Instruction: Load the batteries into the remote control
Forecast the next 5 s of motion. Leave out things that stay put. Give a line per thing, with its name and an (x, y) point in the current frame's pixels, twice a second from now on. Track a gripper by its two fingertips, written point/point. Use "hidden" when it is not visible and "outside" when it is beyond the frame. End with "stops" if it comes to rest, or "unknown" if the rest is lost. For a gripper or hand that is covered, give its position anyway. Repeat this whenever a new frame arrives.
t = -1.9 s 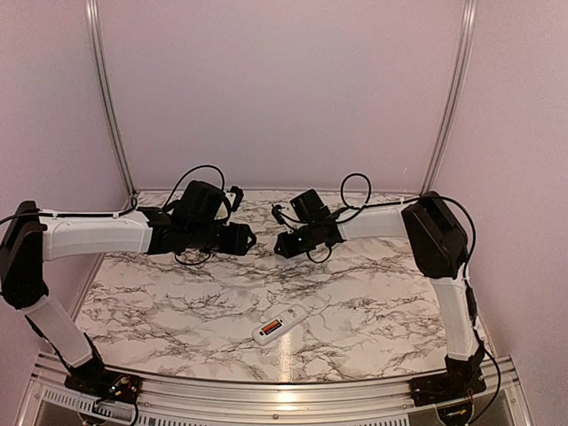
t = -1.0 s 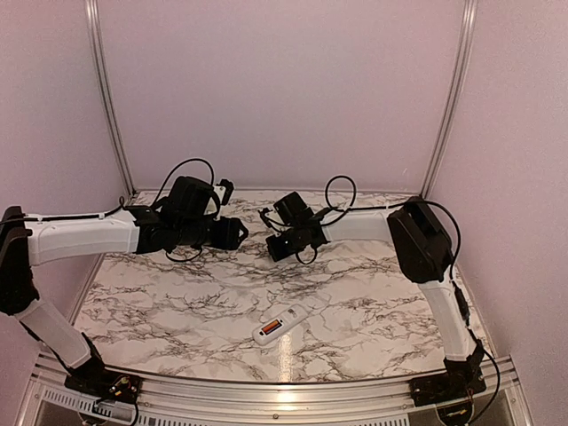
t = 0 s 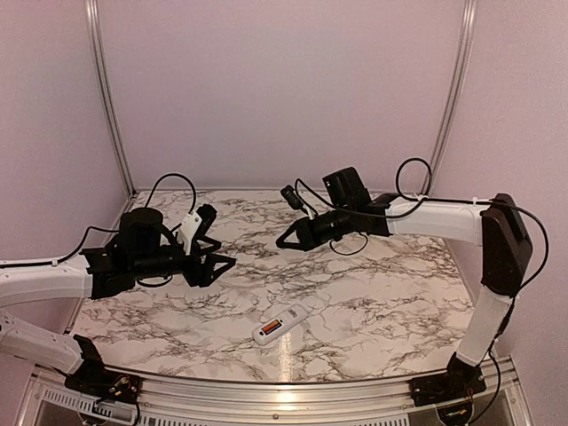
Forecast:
white battery cover: (274, 246) (273, 277) (271, 301) (271, 311) (272, 316) (272, 315) (264, 318) (261, 335) (265, 327) (265, 320) (257, 321)
robot's left gripper: (221, 246)/(235, 262) (247, 272)/(251, 301) (264, 294)/(264, 320) (268, 308)/(267, 329) (272, 316)/(271, 328) (271, 328)/(271, 328) (254, 316)/(254, 316) (260, 342)/(260, 342) (267, 333)/(267, 333) (265, 325)/(265, 325) (258, 327)/(258, 327)
robot's right gripper: (278, 244)/(278, 244) (280, 278)/(280, 278) (274, 310)/(274, 310) (275, 315)/(275, 315) (273, 320)/(273, 320) (275, 321)/(269, 317) (287, 257)/(292, 252) (273, 290)/(279, 287) (273, 297)/(278, 295) (288, 310)/(291, 308) (299, 322)/(303, 320)

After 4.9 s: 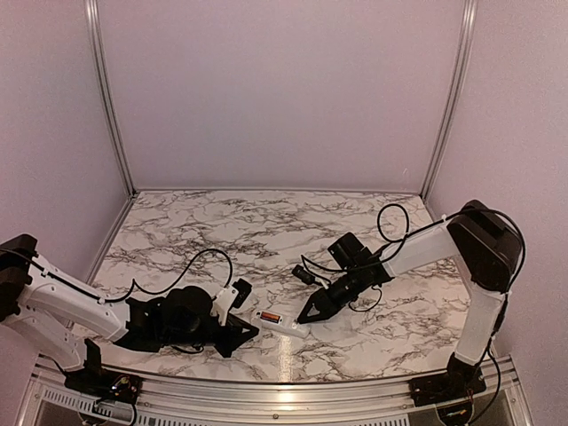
white battery cover: (257, 324) (261, 302) (267, 296) (271, 299) (270, 299) (271, 306) (274, 315) (275, 319) (274, 317) (269, 312) (270, 312)
robot's left gripper: (257, 331)/(257, 331) (263, 307)/(263, 307) (270, 302)/(270, 302) (273, 303)/(273, 303) (270, 299)/(273, 302) (259, 277)/(269, 288) (262, 299)/(270, 310) (269, 310)/(270, 313) (264, 306)/(265, 308) (255, 300)/(256, 300) (263, 305)/(265, 305)
robot's right gripper: (299, 321)/(303, 319) (297, 309)/(302, 305) (283, 308)/(286, 303) (281, 307)/(279, 302) (280, 308)/(280, 308) (280, 311)/(280, 311) (280, 319)/(280, 319) (282, 323)/(282, 323) (289, 308)/(288, 303) (290, 294)/(297, 284) (291, 300)/(300, 288)

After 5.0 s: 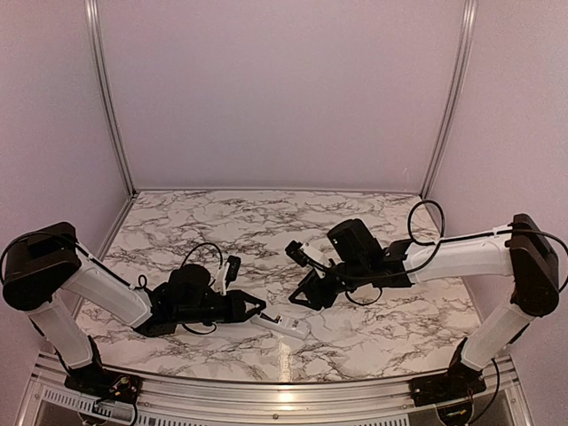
robot's left gripper: (263, 305)/(265, 305) (268, 308)/(270, 307) (268, 309)/(270, 308) (269, 309)/(271, 309) (268, 308)/(270, 308) (268, 311)/(270, 311) (271, 310)/(275, 309) (263, 312)/(274, 312) (259, 309)/(275, 311) (251, 301)/(269, 304) (251, 300)/(257, 301)
robot's right gripper: (291, 300)/(300, 288) (290, 305)/(299, 292) (290, 306)/(298, 294) (290, 308)/(298, 295) (290, 308)/(298, 296) (290, 310)/(298, 298) (290, 310)/(298, 298) (290, 310)/(298, 298) (290, 310)/(298, 298) (289, 309)/(297, 298) (277, 307)/(284, 296)

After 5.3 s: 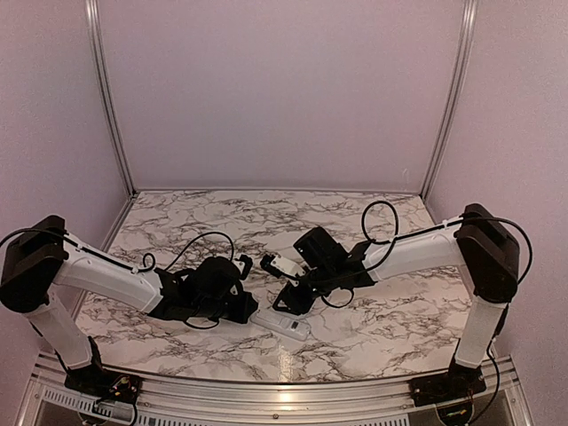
robot's right gripper: (275, 308)/(282, 297) (273, 310)/(281, 299) (270, 310)/(278, 299) (269, 312)/(278, 300) (269, 315)/(278, 304) (267, 320)/(275, 310) stops

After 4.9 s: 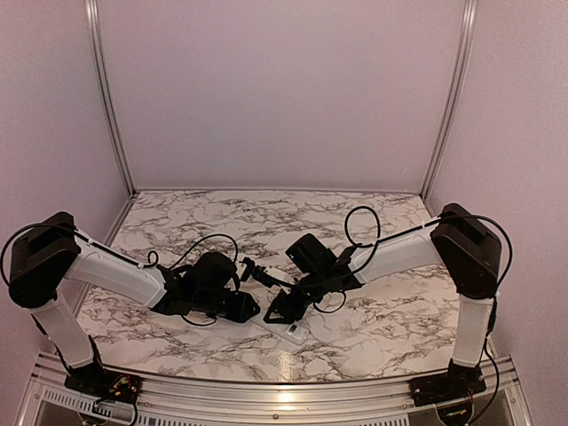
white remote control: (280, 327) (280, 327) (280, 327) (280, 326) (280, 326) (280, 326) (280, 326) (280, 324) (286, 297) (290, 280) (295, 274)
white battery cover: (270, 319) (270, 319) (270, 319) (270, 319) (270, 319) hidden hidden hidden hidden hidden (290, 283)
robot's left gripper: (253, 309)/(259, 311) (254, 309)/(257, 309) (248, 301)/(260, 304) (232, 280)/(260, 292) (250, 256)/(271, 283) (292, 301)/(293, 334) (292, 313)/(288, 341) (289, 321)/(285, 338) (294, 301)/(292, 320) (294, 272)/(294, 291) (301, 262)/(301, 281)
robot's right gripper: (267, 321)/(272, 312) (267, 321)/(272, 312) (266, 321)/(273, 312) (276, 302)/(287, 286) (308, 261)/(329, 242) (335, 239)/(360, 223) (338, 247)/(360, 229) (337, 250)/(358, 230) (338, 250)/(359, 231) (322, 263)/(330, 240) (306, 272)/(306, 248)

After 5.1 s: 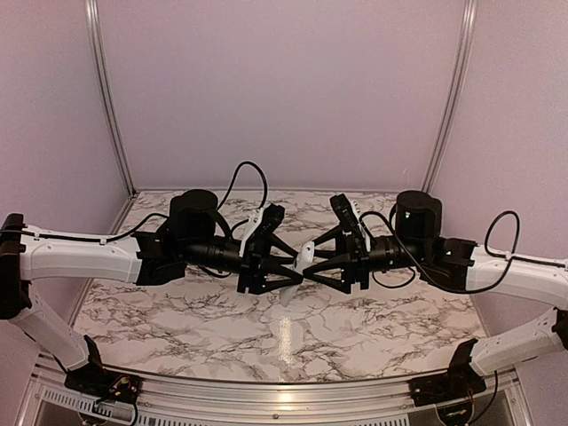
white remote control: (296, 272) (296, 272) (299, 276) (300, 275) (302, 279) (303, 299) (302, 316) (301, 319) stops
white battery cover: (290, 283) (290, 283) (293, 287) (293, 286) (297, 289) (300, 300) hidden hidden hidden hidden hidden
robot's left gripper: (302, 260)/(301, 279) (302, 260)/(302, 278) (304, 265)/(304, 282) (305, 263)/(304, 280) (276, 250)/(282, 280) (228, 252)/(245, 268) (221, 261)/(239, 272) (212, 262)/(231, 272) (202, 254)/(223, 262) (206, 224)/(232, 225) (203, 240)/(230, 240)
robot's right gripper: (304, 274)/(304, 251) (300, 272)/(300, 254) (297, 265)/(297, 249) (295, 266)/(295, 250) (296, 262)/(299, 249) (286, 295)/(295, 285) (276, 309)/(286, 299) (275, 315)/(284, 306) (266, 316)/(282, 301) (283, 272)/(304, 258) (334, 254)/(355, 247)

